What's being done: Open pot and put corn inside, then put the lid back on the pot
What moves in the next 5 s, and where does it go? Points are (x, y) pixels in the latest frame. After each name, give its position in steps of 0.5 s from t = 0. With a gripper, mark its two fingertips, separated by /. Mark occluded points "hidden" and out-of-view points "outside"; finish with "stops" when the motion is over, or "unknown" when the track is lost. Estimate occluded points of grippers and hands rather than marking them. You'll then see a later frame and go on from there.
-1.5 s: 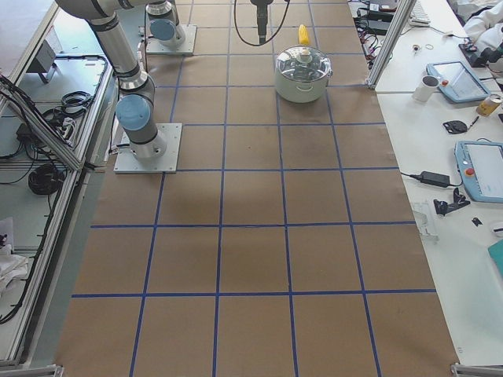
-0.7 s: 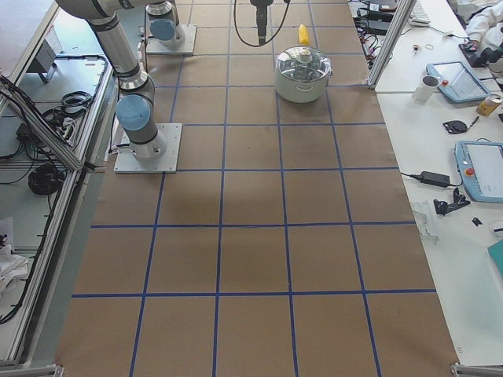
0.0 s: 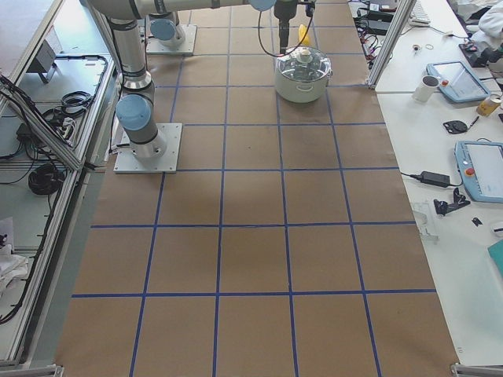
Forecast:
glass pot lid: (303, 63) (303, 63) (303, 63) (304, 62) (304, 61) (305, 60) (294, 55) (281, 50) (268, 44) (266, 45) (264, 45)
robot's left gripper: outside outside outside outside (285, 4)/(302, 4) (290, 9)/(307, 7) (294, 23)/(310, 21) (292, 37)/(307, 36) (294, 39)/(310, 38) (295, 41)/(310, 40) (295, 43)/(309, 42)
robot's right gripper: (284, 42)/(284, 56) (307, 47)/(306, 60) (308, 50)/(307, 63) (307, 53)/(306, 65) (306, 57)/(306, 65) (308, 54)/(308, 61) (305, 40)/(306, 47) (289, 35)/(289, 42) (272, 33)/(272, 40) (266, 35)/(265, 42) (266, 36)/(265, 43)

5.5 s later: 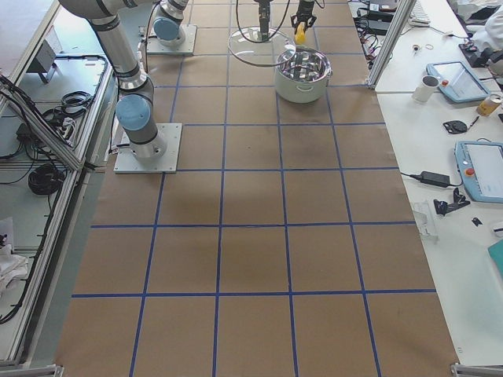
yellow corn cob: (300, 34) (303, 16) (306, 16) (310, 31) (313, 46) (315, 56) (315, 57) (312, 59) (307, 63) stops
robot's left gripper: (294, 40)/(301, 40) (296, 21)/(303, 20) (302, 14)/(308, 12) (309, 22)/(315, 20) (308, 47)/(315, 45) (310, 60)/(316, 57) (309, 60)/(316, 58) (306, 62)/(312, 60) (301, 67)/(307, 65) stops

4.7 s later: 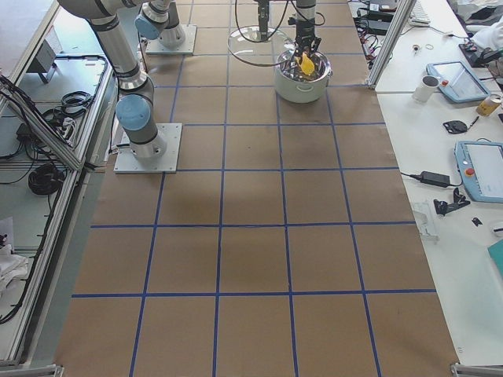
glass pot lid: (262, 45) (262, 45) (262, 45) (268, 45) (279, 46) (291, 48) (297, 51) (301, 55) (305, 59) stops
yellow corn cob: (307, 64) (305, 68) (304, 72) stops
robot's left gripper: (301, 67)/(308, 66) (302, 67)/(308, 66) (301, 67)/(310, 65) (297, 63)/(315, 58) (299, 44)/(317, 38) (292, 1)/outside outside outside outside outside outside
robot's right gripper: (265, 35)/(265, 42) (265, 35)/(265, 42) (266, 35)/(265, 42) (266, 35)/(266, 42) (269, 34)/(269, 41) (290, 36)/(290, 44) (302, 43)/(302, 50) (309, 52)/(308, 59) stops

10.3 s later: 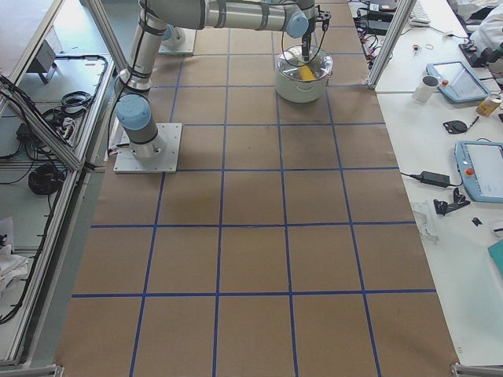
robot's right gripper: (308, 57)/(307, 64) (308, 57)/(307, 64) (308, 57)/(306, 64) (308, 57)/(307, 63) (308, 57)/(307, 63) (308, 56)/(307, 63) (307, 57)/(306, 63) (307, 57)/(306, 64) (306, 57)/(305, 64) (306, 49)/(305, 61) (295, 35)/(295, 48)

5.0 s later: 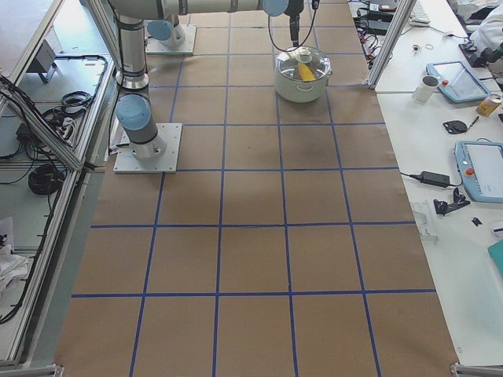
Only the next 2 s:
robot's right gripper: (296, 35)/(295, 48) (270, 31)/(269, 44) stops

